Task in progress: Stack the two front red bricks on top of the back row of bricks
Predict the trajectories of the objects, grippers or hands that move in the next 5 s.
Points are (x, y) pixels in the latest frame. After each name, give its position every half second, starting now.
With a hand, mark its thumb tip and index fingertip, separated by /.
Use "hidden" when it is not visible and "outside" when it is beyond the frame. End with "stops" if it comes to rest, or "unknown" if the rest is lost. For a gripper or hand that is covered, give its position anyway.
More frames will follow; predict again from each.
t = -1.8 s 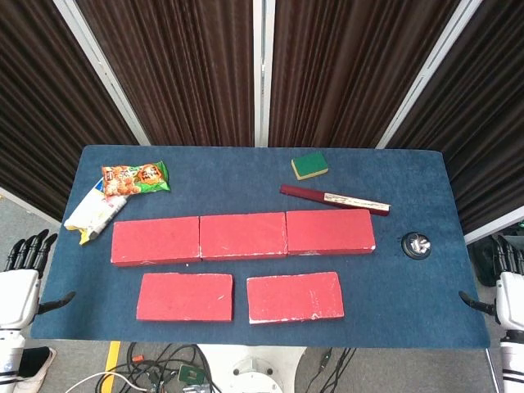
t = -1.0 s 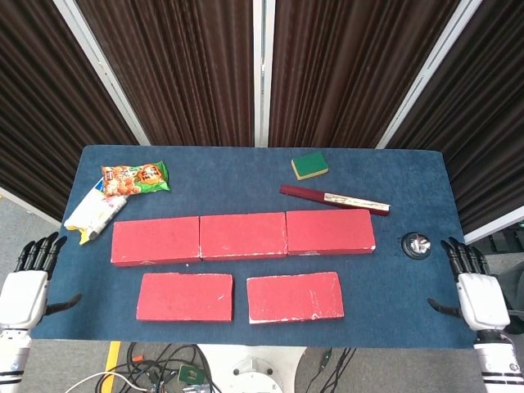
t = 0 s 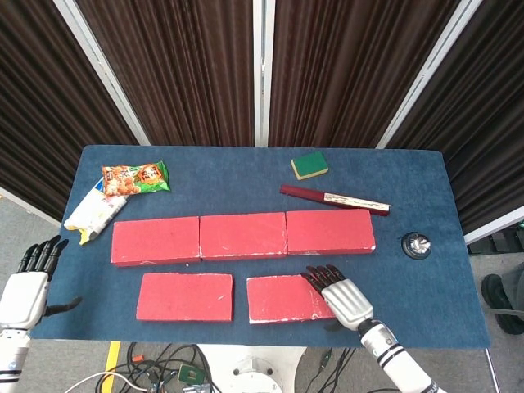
red brick with chipped white edges: (295, 297) (295, 297) (293, 295) (292, 293) (293, 292) (293, 281) (285, 243) (277, 225) (277, 229) stops
left robot hand: (81, 298)/(68, 240) (77, 299)/(62, 241) (76, 299)/(61, 241) (75, 299)/(60, 241) (75, 299)/(60, 241) (74, 299)/(59, 241) (73, 299)/(58, 240) stops
right robot hand: (326, 327)/(301, 274) (307, 326)/(282, 274) (304, 323)/(279, 271) (301, 321)/(277, 268) (301, 318)/(278, 266) (301, 307)/(278, 253) (290, 270)/(268, 214) (283, 250)/(261, 198) (281, 254)/(262, 203) stops

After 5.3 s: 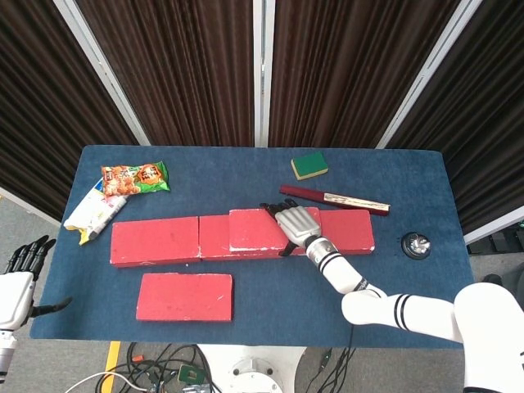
plain red brick: (185, 297) (185, 297) (185, 297) (185, 297) (185, 297) (185, 297) (185, 297) (187, 298) (172, 285) (155, 261) (159, 241)
left robot hand: (70, 298)/(55, 239) (70, 298)/(55, 239) (97, 312)/(92, 251) (145, 326)/(155, 268) (179, 329)/(196, 273) (186, 327)/(203, 272) (184, 325)/(200, 271) (184, 325)/(200, 270) (172, 313)/(185, 255) (157, 290)/(168, 231) (161, 267)/(171, 212)
right robot hand: (279, 254)/(260, 205) (282, 255)/(260, 205) (296, 247)/(279, 189) (325, 237)/(317, 174) (343, 234)/(340, 169) (348, 234)/(348, 168) (350, 233)/(351, 168) (352, 233)/(355, 168) (358, 232)/(362, 167) (364, 233)/(370, 168) (369, 236)/(375, 170)

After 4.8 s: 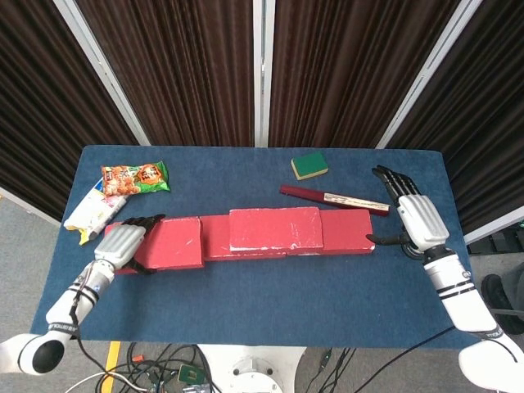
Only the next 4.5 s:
plain red brick: (152, 245) (169, 236) (175, 235) (179, 234) (181, 233) stops
left robot hand: (154, 272)/(165, 215) (172, 260)/(182, 207) (178, 258)/(187, 206) (182, 256)/(191, 205) (183, 255)/(192, 205) (184, 256)/(193, 205) (186, 257)/(195, 206) (186, 257)/(195, 206) stops
right robot hand: (367, 236)/(373, 170) (373, 237)/(380, 170) (375, 237)/(383, 170) (378, 237)/(386, 170) (380, 237)/(388, 170) stops

